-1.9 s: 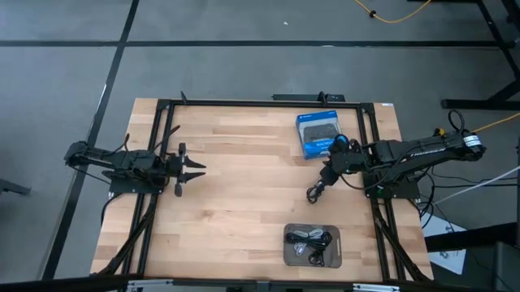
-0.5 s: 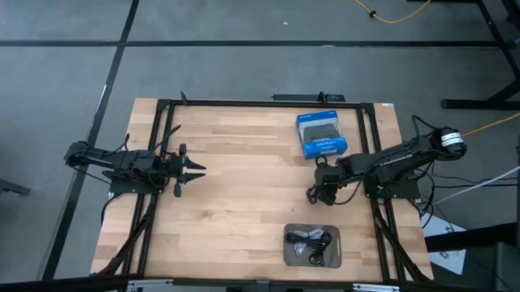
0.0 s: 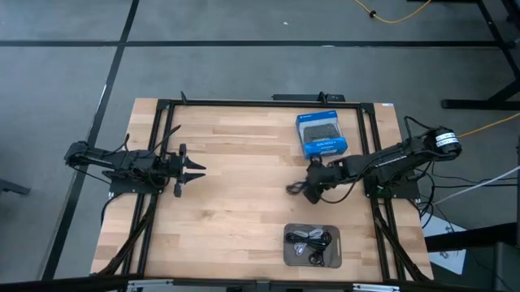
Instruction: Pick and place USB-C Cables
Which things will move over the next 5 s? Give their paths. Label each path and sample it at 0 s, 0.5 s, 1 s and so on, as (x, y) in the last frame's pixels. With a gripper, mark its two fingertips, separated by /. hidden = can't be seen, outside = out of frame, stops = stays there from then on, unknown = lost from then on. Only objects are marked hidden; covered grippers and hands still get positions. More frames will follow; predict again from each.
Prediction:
coiled black USB-C cable: (297, 188) (284, 185) (285, 188) (285, 188) (284, 181) (276, 181) (288, 214) (298, 242) (298, 251) (298, 255) (298, 255)
robot's right gripper: (309, 189)/(314, 184) (293, 192)/(295, 186) (296, 188)/(296, 181) (297, 189)/(297, 182) (297, 187)/(298, 181) (287, 180)/(288, 176) (306, 239)/(306, 235) (316, 242)/(317, 238) (318, 249)/(320, 242) (308, 251)/(308, 243) (301, 249)/(297, 240)

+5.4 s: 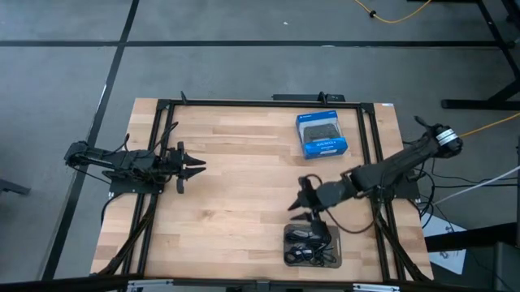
robot's right gripper: (292, 221)/(290, 213) (295, 206)/(293, 198) (315, 195)/(314, 188) (325, 184)/(323, 177) (329, 180)/(327, 172) stops

